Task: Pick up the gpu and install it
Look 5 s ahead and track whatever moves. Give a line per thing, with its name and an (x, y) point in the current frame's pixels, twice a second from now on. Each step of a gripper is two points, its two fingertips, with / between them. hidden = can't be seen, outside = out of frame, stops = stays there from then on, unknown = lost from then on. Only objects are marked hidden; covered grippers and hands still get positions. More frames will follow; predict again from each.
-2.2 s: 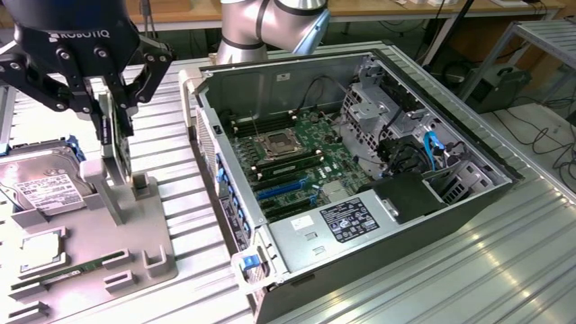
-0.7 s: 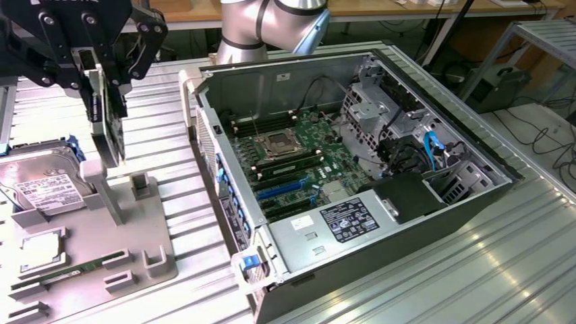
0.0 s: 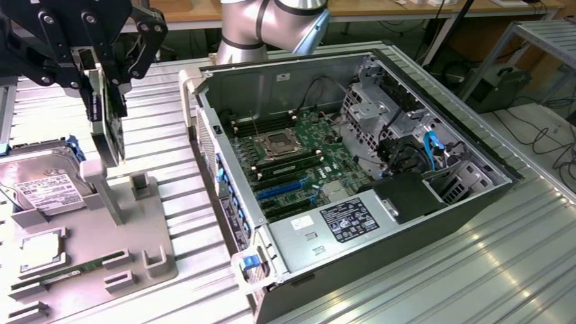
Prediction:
graphics card with black fan: (106, 112) (108, 112) (117, 111) (127, 109) (137, 107) (146, 106) (156, 105) (165, 103) (175, 102) (183, 101) (192, 99)
gripper: (121, 113)/(100, 116) (121, 113)/(100, 116) (130, 112)/(111, 114) (140, 110)/(121, 112) (148, 109)/(128, 111) (156, 108)/(137, 110) (164, 106)/(145, 109) (173, 105)/(155, 107) (183, 103)/(166, 105) (192, 102)/(174, 104) (199, 101)/(182, 103)

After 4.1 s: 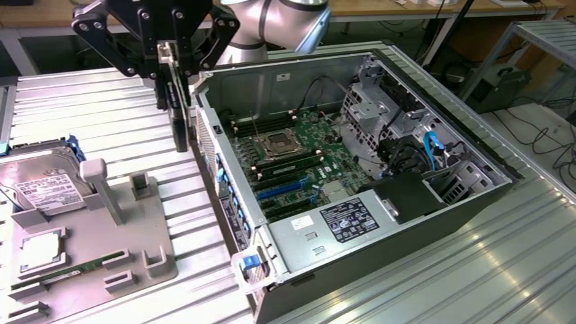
graphics card with black fan: (176, 102) (185, 100) (193, 99) (202, 98) (210, 96) (216, 95) (221, 95) (226, 94) (231, 93) (235, 93) (240, 92)
gripper: (185, 103)/(168, 105) (193, 102)/(176, 104) (202, 100)/(185, 102) (209, 99)/(193, 101) (215, 98)/(199, 100) (220, 98)/(204, 100) (225, 97)/(209, 99) (231, 96)/(215, 98) (235, 95)/(219, 97) (239, 95)/(224, 96) (243, 94)/(228, 96)

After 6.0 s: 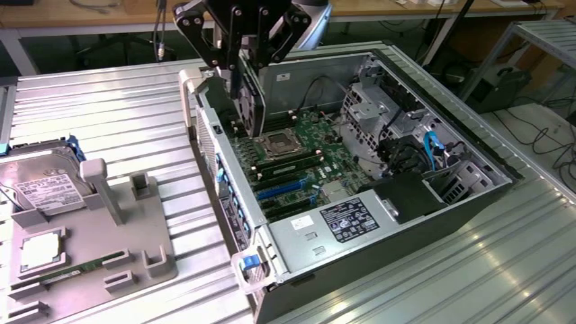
graphics card with black fan: (248, 91) (252, 90) (257, 90) (263, 89) (269, 88) (272, 88) stops
gripper: (250, 93)/(235, 95) (254, 93)/(239, 94) (257, 92)/(243, 94) (263, 91)/(248, 93) (271, 90)/(256, 92) (271, 90)/(257, 92) stops

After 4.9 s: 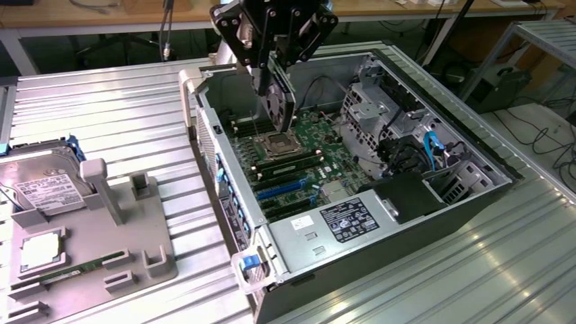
graphics card with black fan: (276, 89) (276, 89) (277, 89) (278, 89) (279, 89) (281, 89) (282, 89) (284, 89) (286, 88) stops
gripper: (276, 91)/(262, 92) (276, 91)/(263, 92) (277, 91)/(263, 92) (278, 91)/(264, 93) (279, 91)/(266, 93) (281, 91)/(267, 93) (282, 91)/(269, 92) (283, 91)/(270, 92) (285, 91)/(272, 92) (288, 90)/(275, 92) (290, 90)/(277, 91)

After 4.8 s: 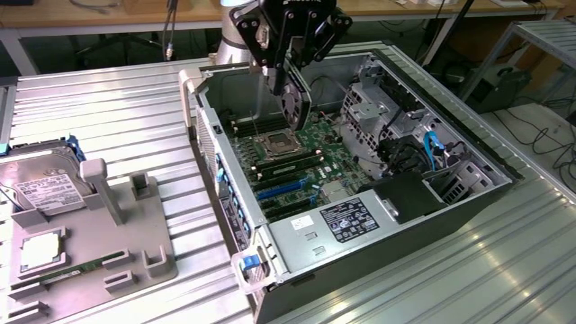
graphics card with black fan: (290, 88) (291, 88) (292, 88) (293, 88) (294, 87) (295, 87) (296, 87) (297, 87) (298, 87) (300, 87) (305, 86)
gripper: (289, 90)/(276, 92) (291, 90)/(278, 91) (292, 90)/(279, 91) (293, 90)/(280, 91) (294, 90)/(281, 91) (295, 89)/(282, 91) (296, 89)/(283, 91) (296, 89)/(283, 91) (298, 89)/(285, 91) stops

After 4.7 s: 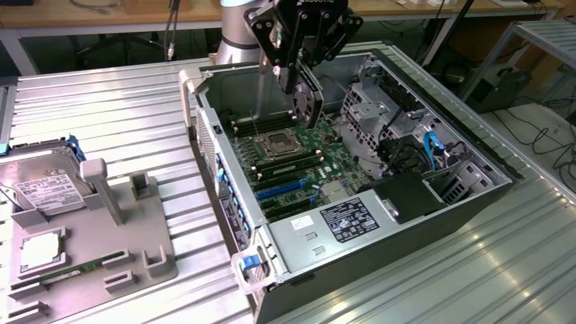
graphics card with black fan: (301, 86) (307, 86) (312, 85) (317, 85) (322, 84) (328, 83) (333, 83) (338, 82) (343, 82) (347, 81) (349, 81)
gripper: (300, 89)/(288, 91) (304, 88)/(291, 90) (310, 87)/(297, 89) (314, 87)/(302, 88) (319, 86)/(307, 88) (326, 85)/(314, 87) (331, 84)/(319, 86) (336, 83)/(324, 85) (340, 83)/(329, 84) (346, 82)/(335, 83) (348, 82)/(337, 83)

